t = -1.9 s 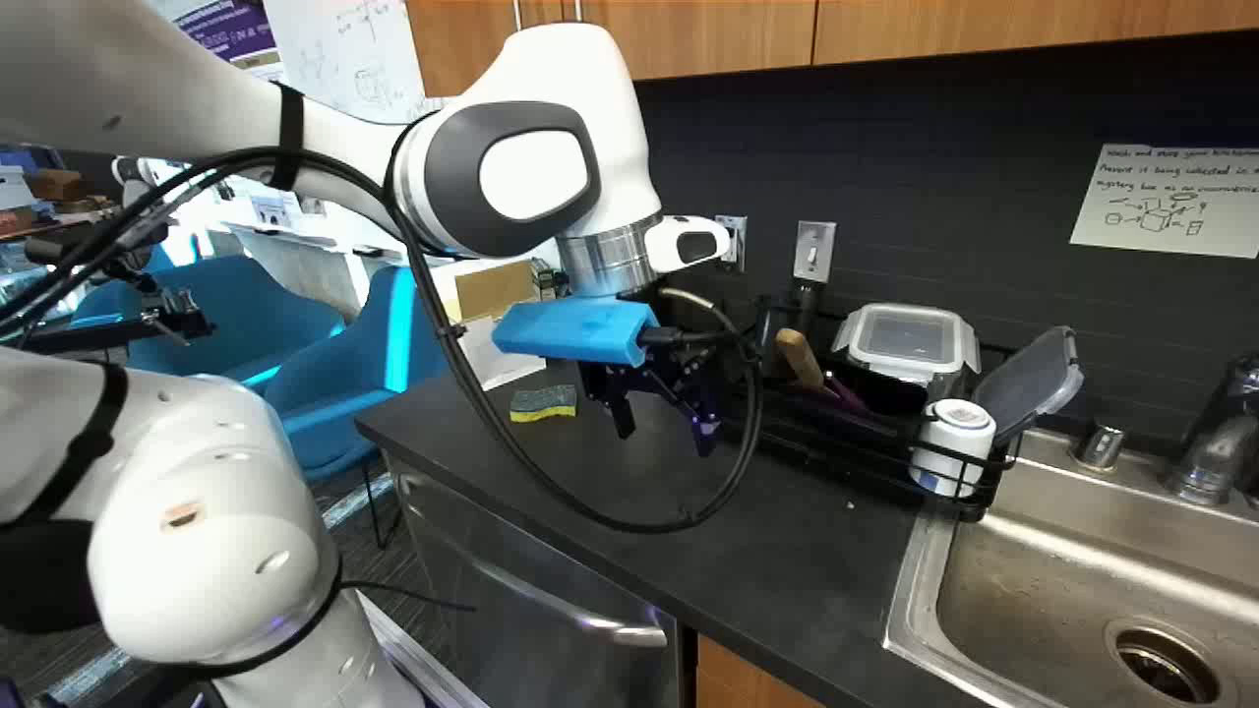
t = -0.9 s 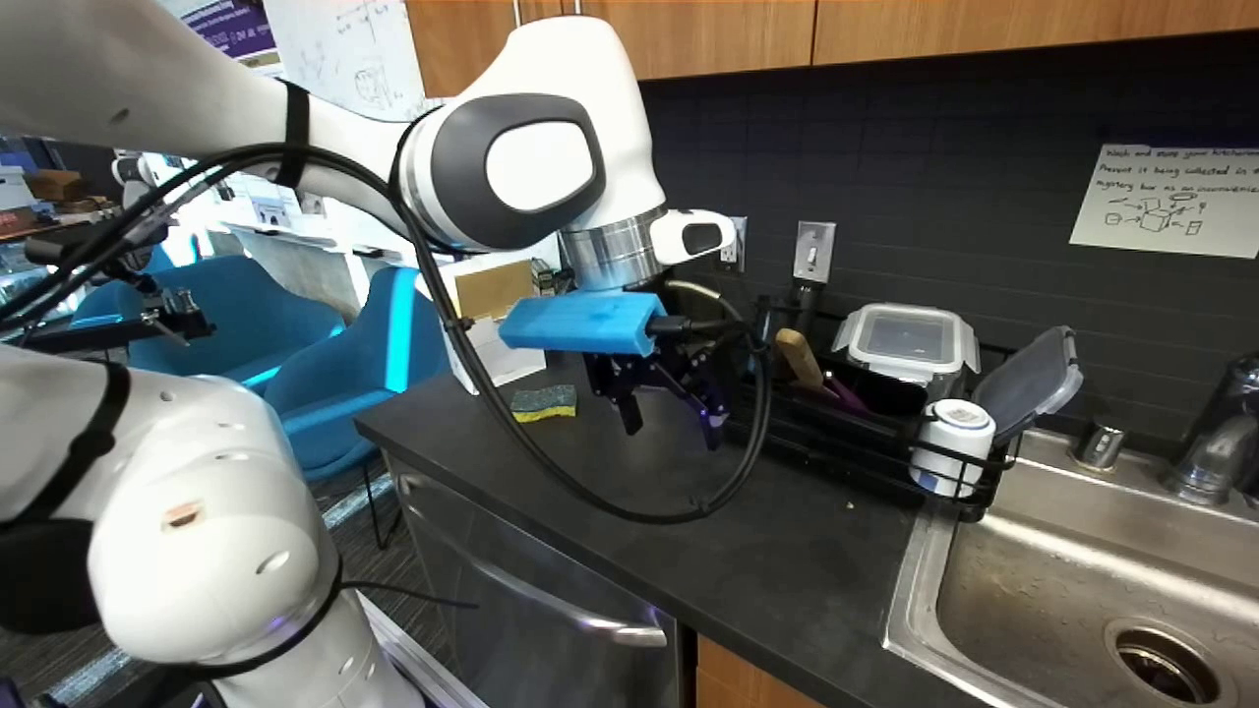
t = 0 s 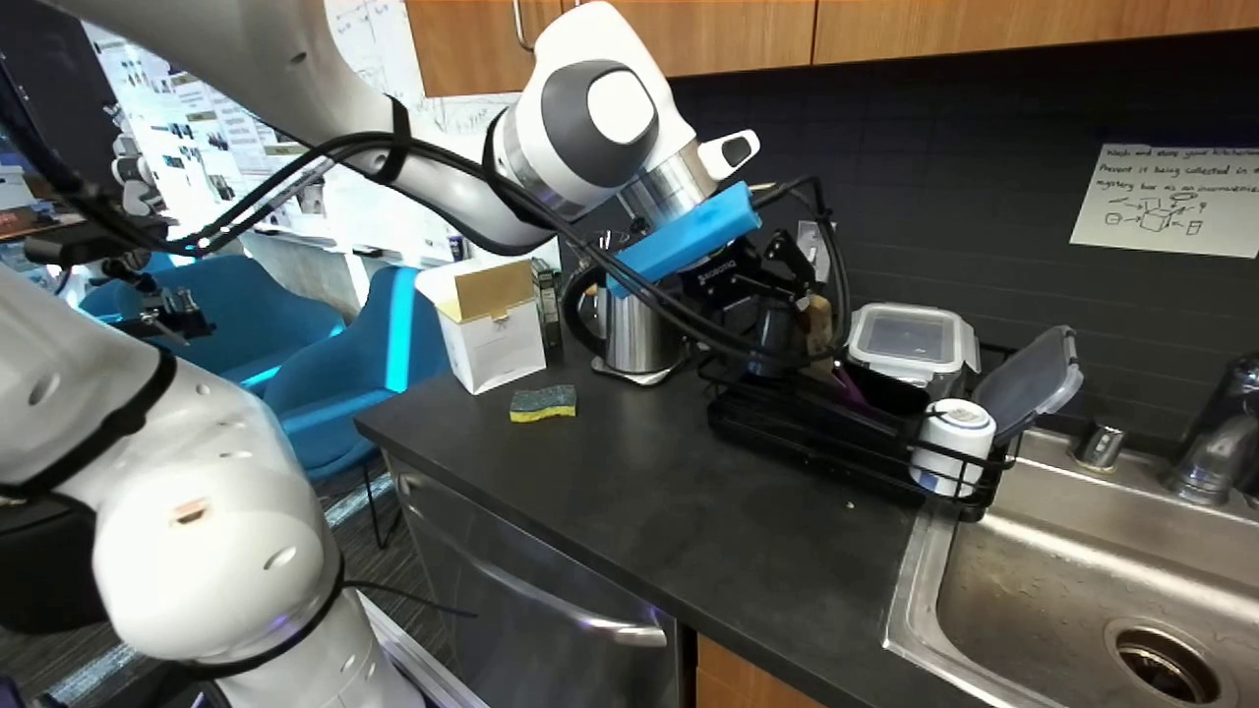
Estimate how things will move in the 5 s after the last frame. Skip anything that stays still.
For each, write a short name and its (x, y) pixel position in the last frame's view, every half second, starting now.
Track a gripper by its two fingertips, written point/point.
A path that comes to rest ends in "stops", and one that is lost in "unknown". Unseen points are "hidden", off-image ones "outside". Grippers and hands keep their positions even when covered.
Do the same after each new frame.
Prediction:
gripper: (805, 329)/(730, 360) (785, 307)/(717, 342) (790, 289)/(726, 334) (778, 286)/(718, 331) (717, 281)/(658, 311) (665, 289)/(608, 311) (616, 292)/(562, 312) (575, 292)/(521, 311) (530, 310)/(479, 326) (500, 312)/(452, 329) (465, 294)/(418, 313)

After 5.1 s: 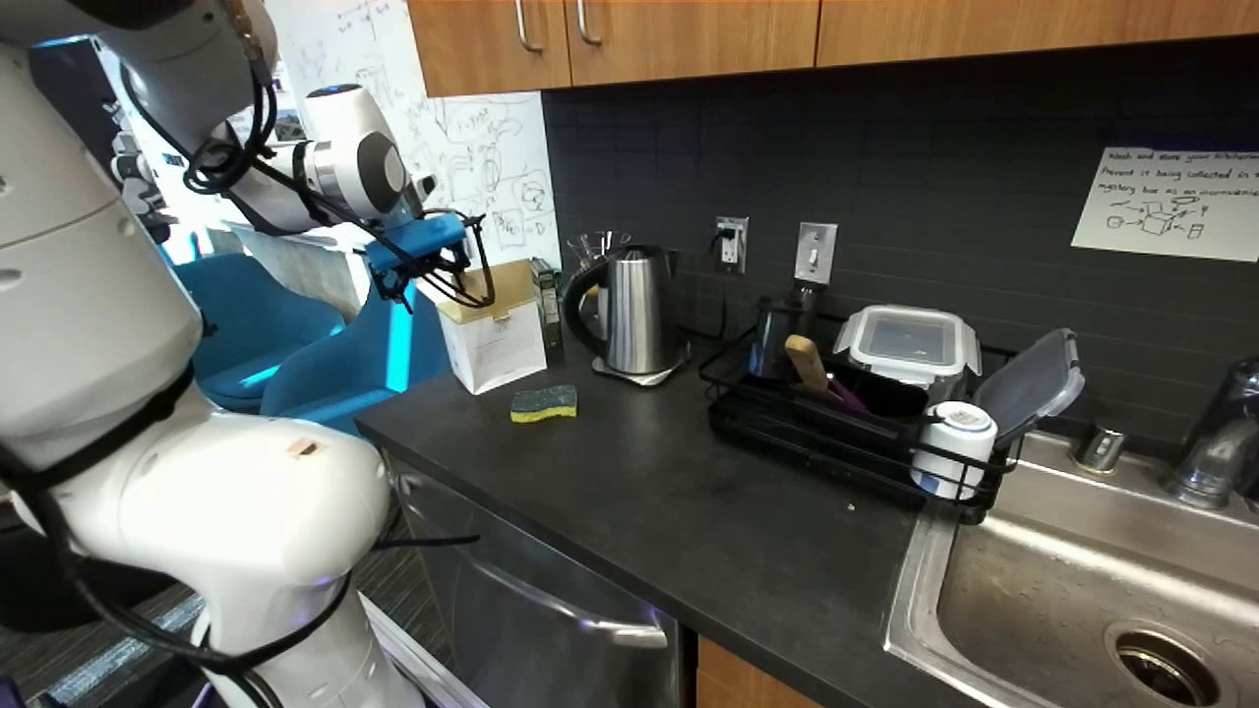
gripper: (461, 292)/(415, 312) (440, 286)/(396, 309) (447, 298)/(407, 323) (454, 293)/(415, 317) (452, 289)/(416, 313) (448, 286)/(416, 313) (449, 273)/(422, 305) (446, 277)/(423, 312) (452, 277)/(436, 316) (436, 272)/(424, 312) (436, 279)/(429, 303)

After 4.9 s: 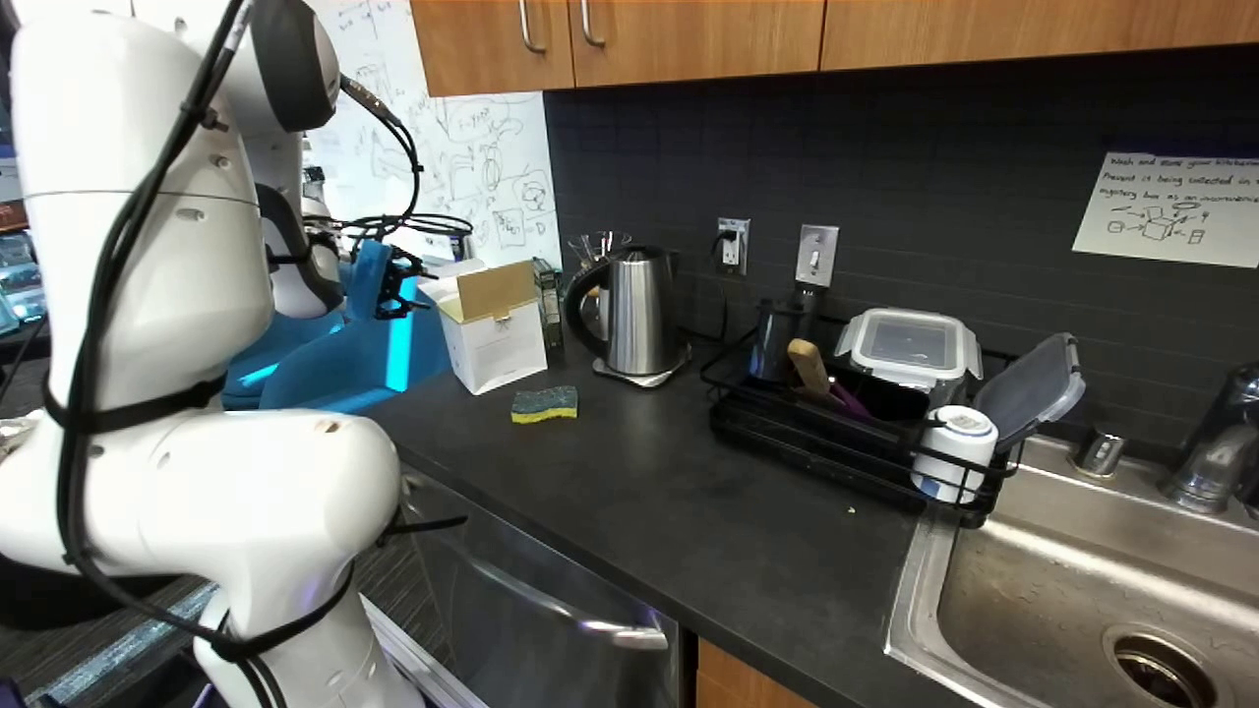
white cardboard box: (490, 328) (490, 328) (490, 327) (495, 326) (509, 335) stops
gripper: (435, 277)/(428, 304) (435, 288)/(434, 292) (438, 284)/(438, 285) (445, 282)/(445, 282) (457, 294)/(456, 294) (466, 289)/(458, 305) (454, 276)/(435, 310) (440, 271)/(418, 307) (438, 275)/(415, 310) stops

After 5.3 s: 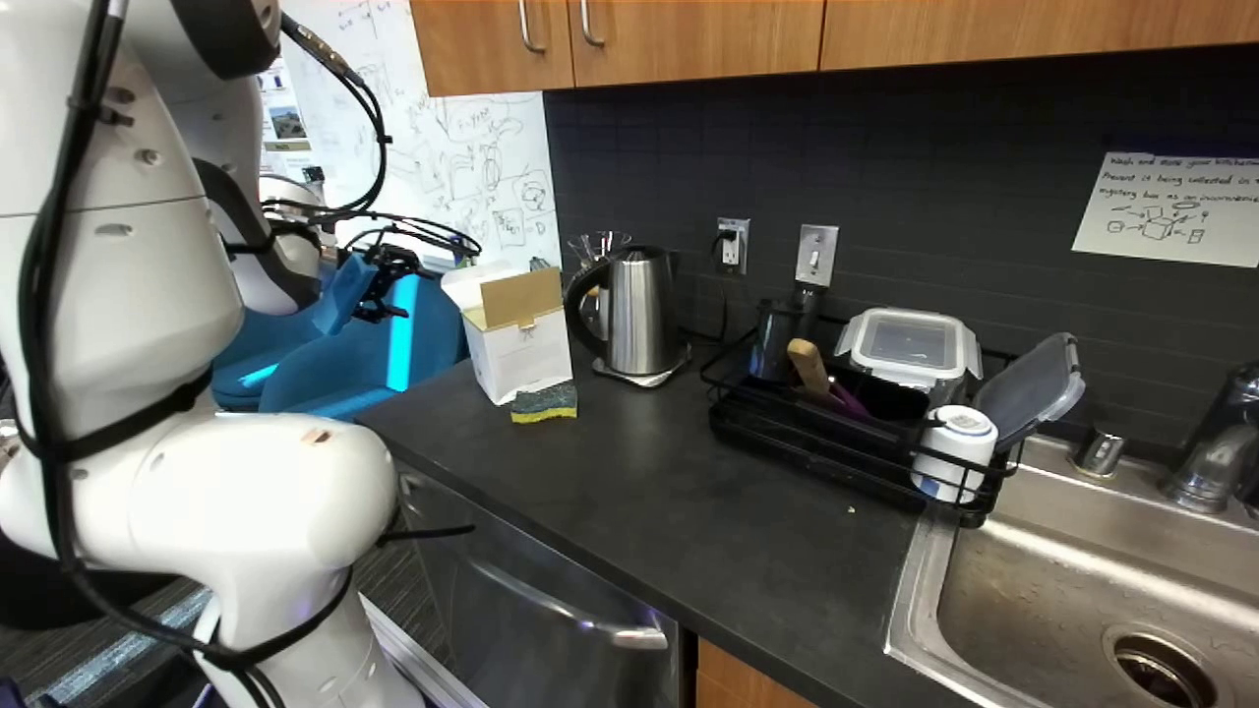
gripper: (431, 277)/(408, 312) (440, 281)/(416, 315) (444, 287)/(420, 321) (447, 291)/(422, 324) (443, 288)/(417, 321) (435, 281)/(407, 311) (431, 290)/(399, 315) (434, 296)/(402, 318) (442, 305)/(406, 325) stops

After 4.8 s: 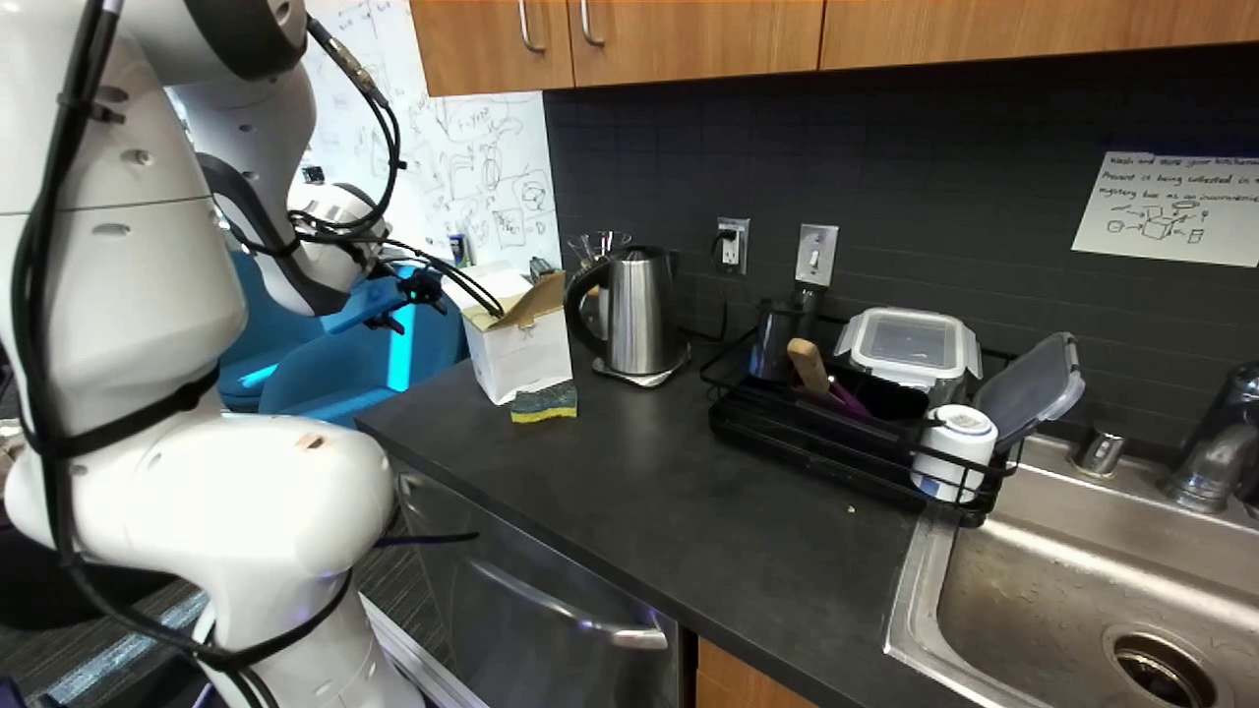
gripper: (444, 311)/(406, 330) (453, 318)/(421, 337) (450, 327)/(439, 335) (436, 328)/(435, 329) (428, 324)/(428, 324) (437, 331)/(436, 331) (453, 317)/(452, 318) (463, 311)/(463, 311) (466, 305)/(466, 306) stops

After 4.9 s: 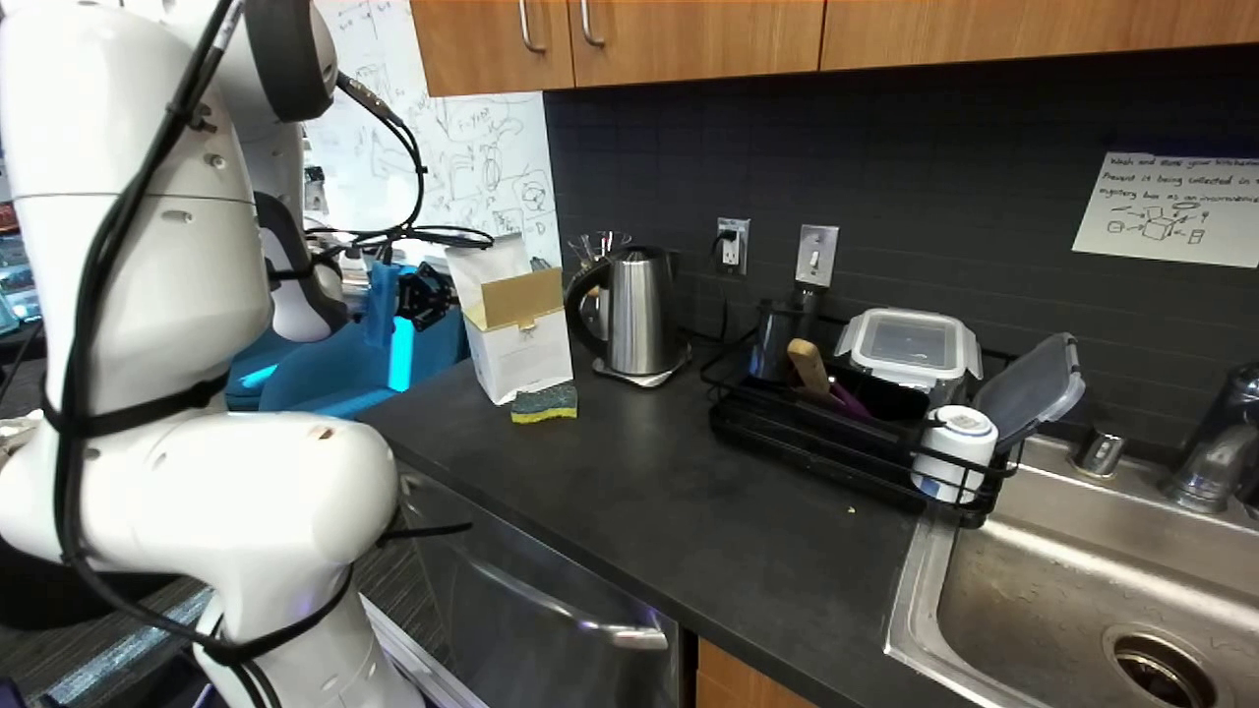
gripper: (467, 299)/(467, 300) (468, 297)/(468, 297) (467, 296)/(467, 297) (468, 296)/(468, 296) (467, 292)/(467, 292) (467, 286)/(467, 287) (469, 281)/(469, 281) stops

